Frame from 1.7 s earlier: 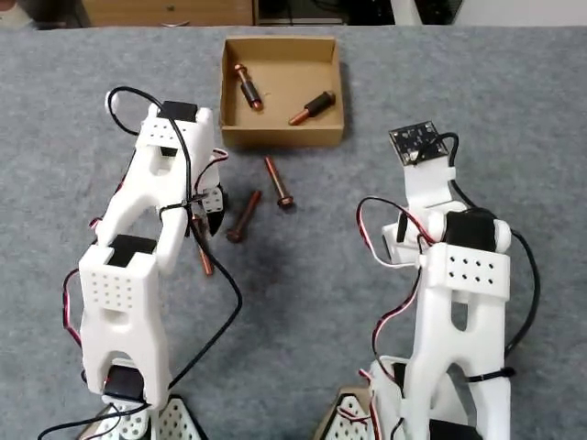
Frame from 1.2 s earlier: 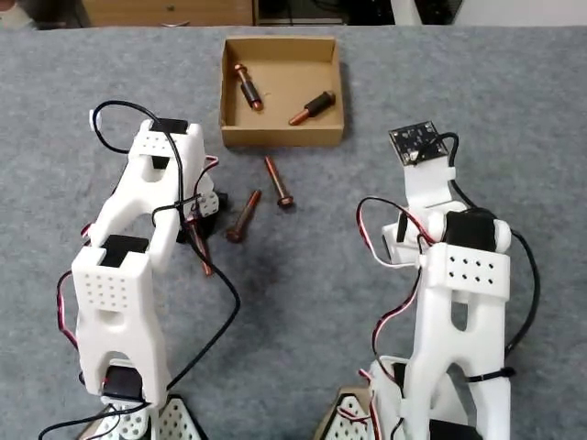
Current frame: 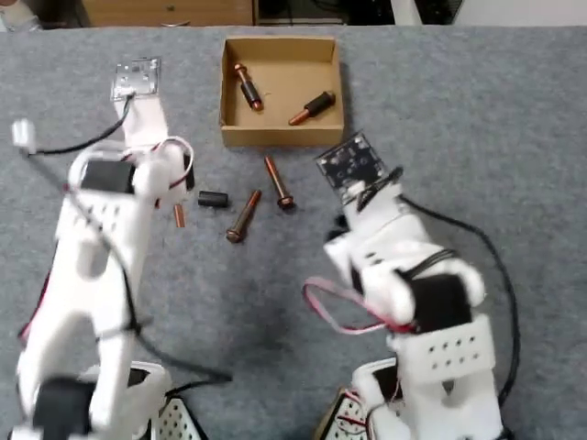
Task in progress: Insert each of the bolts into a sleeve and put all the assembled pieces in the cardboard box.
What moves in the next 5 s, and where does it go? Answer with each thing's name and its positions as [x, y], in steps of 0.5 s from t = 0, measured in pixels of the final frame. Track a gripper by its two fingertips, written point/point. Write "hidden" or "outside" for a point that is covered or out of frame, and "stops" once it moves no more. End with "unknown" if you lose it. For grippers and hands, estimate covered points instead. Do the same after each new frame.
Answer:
copper bolt: [176, 199] [156, 153] [166, 155] [162, 161] [149, 161] [142, 162] [134, 163] [134, 163] [134, 163] [141, 160] [159, 153]
black sleeve: [342, 226] [266, 199] [263, 232] [281, 276] hidden hidden hidden hidden hidden hidden hidden
left gripper: [166, 181]/[180, 181] [141, 143]/[161, 141] [151, 143]/[173, 143] [147, 148]/[170, 148] [134, 148]/[156, 147] [126, 149]/[148, 148] [117, 150]/[139, 149] [117, 150]/[139, 149] [117, 150]/[139, 149] [123, 148]/[146, 147] [139, 142]/[162, 142]
right gripper: [336, 236]/[352, 226] [259, 207]/[277, 196] [256, 240]/[274, 229] [276, 284]/[290, 273] [283, 296]/[295, 286] [280, 292]/[292, 282] [278, 287]/[290, 278] [280, 292]/[292, 283] [282, 289]/[293, 279] [278, 281]/[291, 271] [268, 266]/[284, 254]

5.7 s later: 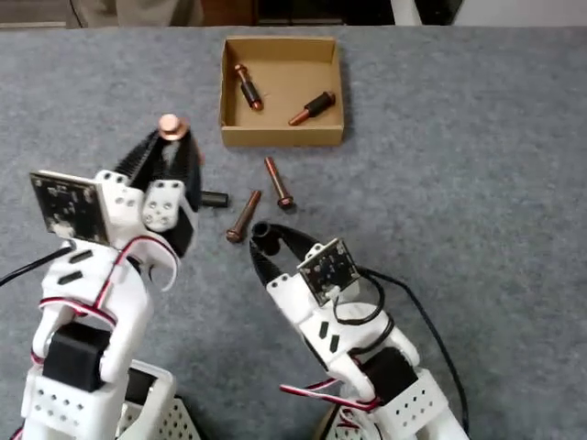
copper bolt: [184, 142] [219, 156] [254, 170] [278, 181] [278, 176] [279, 172] [279, 181] [278, 186] [282, 203] [299, 204] [314, 170]
black sleeve: [264, 236] [271, 225] [278, 213] [283, 207] [283, 209] [283, 209] [284, 209] hidden hidden hidden [312, 170]
left gripper: [161, 133]/[185, 134] [199, 144]/[222, 148] [237, 155]/[259, 163] [264, 163]/[286, 174] [264, 157]/[286, 166] [263, 154]/[286, 163] [264, 167]/[293, 173] [262, 176]/[304, 182] [260, 173]/[310, 181] [217, 152]/[251, 157] [153, 142]/[168, 143]
right gripper: [255, 245]/[275, 230] [262, 235]/[282, 218] [268, 224]/[289, 206] [272, 218]/[293, 199] [272, 218]/[293, 199] [272, 218]/[293, 199] [273, 218]/[294, 200] [273, 218]/[295, 201] [274, 219]/[296, 202] [287, 205]/[310, 193] [300, 168]/[325, 160]

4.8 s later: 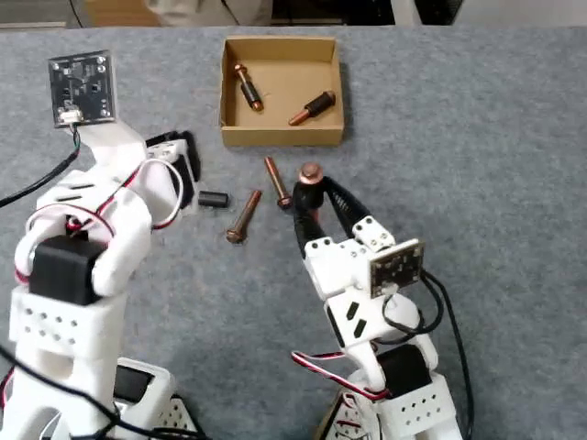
copper bolt: [313, 193] [316, 135] [291, 97] [288, 87] [291, 84] [291, 86] stops
black sleeve: [311, 192] [314, 135] [290, 95] [288, 83] [291, 80] hidden hidden hidden hidden [291, 86] [291, 86]
left gripper: [174, 134]/[191, 135] [122, 154]/[135, 155] [105, 168]/[117, 167] [99, 175]/[113, 175] [99, 178]/[114, 179] [104, 177]/[121, 178] [106, 180]/[122, 181] [92, 195]/[105, 195] [78, 211]/[89, 209] [67, 223]/[75, 220] [68, 224]/[77, 221]
right gripper: [299, 192]/[324, 183] [301, 133]/[326, 126] [279, 96]/[302, 92] [277, 86]/[298, 82] [279, 79]/[301, 77] [278, 71]/[302, 70] [272, 72]/[298, 71] [248, 112]/[271, 106] [225, 152]/[244, 141] [206, 185]/[222, 171] [206, 196]/[220, 178]

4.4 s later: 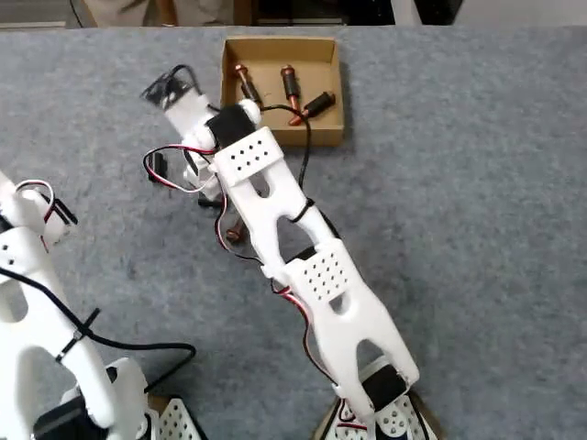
black sleeve: [213, 199] hidden hidden hidden hidden hidden hidden [404, 116] hidden hidden hidden
left gripper: [67, 223]/[75, 220] [68, 224]/[76, 221] [69, 225]/[77, 222] [72, 227]/[80, 224] [72, 228]/[80, 225] [78, 223]/[87, 220] [88, 214]/[98, 211] [172, 203]/[184, 202] [212, 216]/[240, 217] [229, 224]/[253, 230] [225, 227]/[242, 235]
right gripper: [205, 183]/[223, 170] [206, 194]/[221, 177] [207, 204]/[218, 184] [209, 208]/[217, 188] [210, 207]/[216, 190] [240, 177]/[248, 162] [289, 128]/[301, 114] [377, 123]/[392, 110] [390, 191]/[404, 181] [389, 211]/[405, 204] [390, 211]/[405, 204]

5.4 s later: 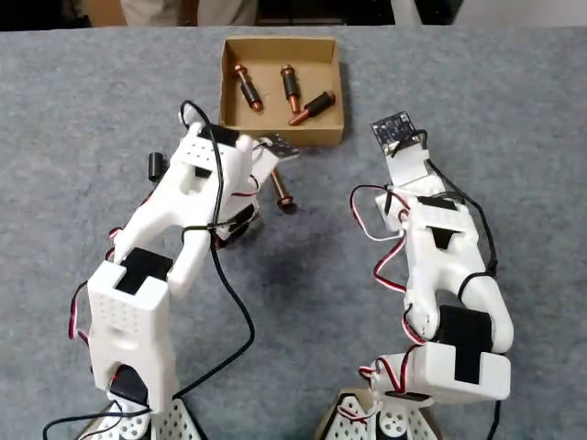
copper bolt: [235, 225] [231, 251] [224, 261] [215, 270] [213, 272] [213, 272] [214, 269] [213, 269] [207, 271] [197, 269] [196, 270]
left gripper: [218, 229]/[228, 242] [210, 244]/[211, 257] [202, 252]/[199, 265] [189, 254]/[188, 272] [192, 253]/[216, 264] [196, 269]/[229, 272] [196, 266]/[229, 267] [198, 266]/[224, 264] [198, 265]/[215, 263] [193, 256]/[207, 258] [193, 255]/[208, 258]

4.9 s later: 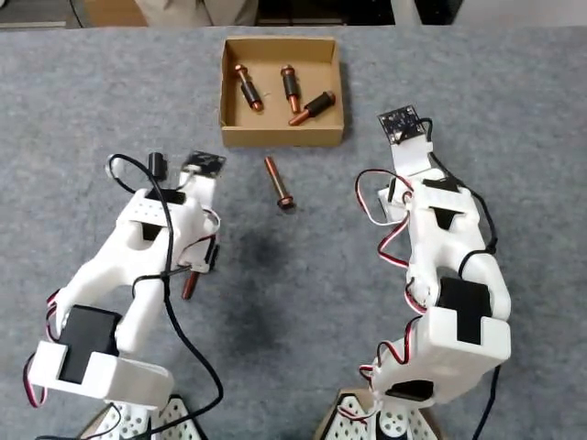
black sleeve: hidden hidden hidden hidden [407, 189] [345, 211] [257, 239] [236, 236] stops
copper bolt: [195, 269] [197, 270] [199, 270] hidden hidden hidden [165, 188] [197, 192] [196, 182] [212, 199] [227, 208]
left gripper: [193, 255]/[207, 258] [195, 253]/[210, 257] [198, 252]/[212, 255] [188, 241]/[203, 245] [169, 225]/[186, 228] [152, 198]/[173, 200] [149, 173]/[173, 175] [182, 177]/[206, 180] [177, 170]/[202, 171] [190, 187]/[214, 188] [208, 194]/[231, 197]
right gripper: [392, 204]/[407, 199] [392, 204]/[407, 199] [392, 204]/[407, 199] [394, 202]/[410, 196] [398, 198]/[415, 192] [337, 219]/[356, 209] [249, 249]/[269, 235] [225, 246]/[247, 232] stops

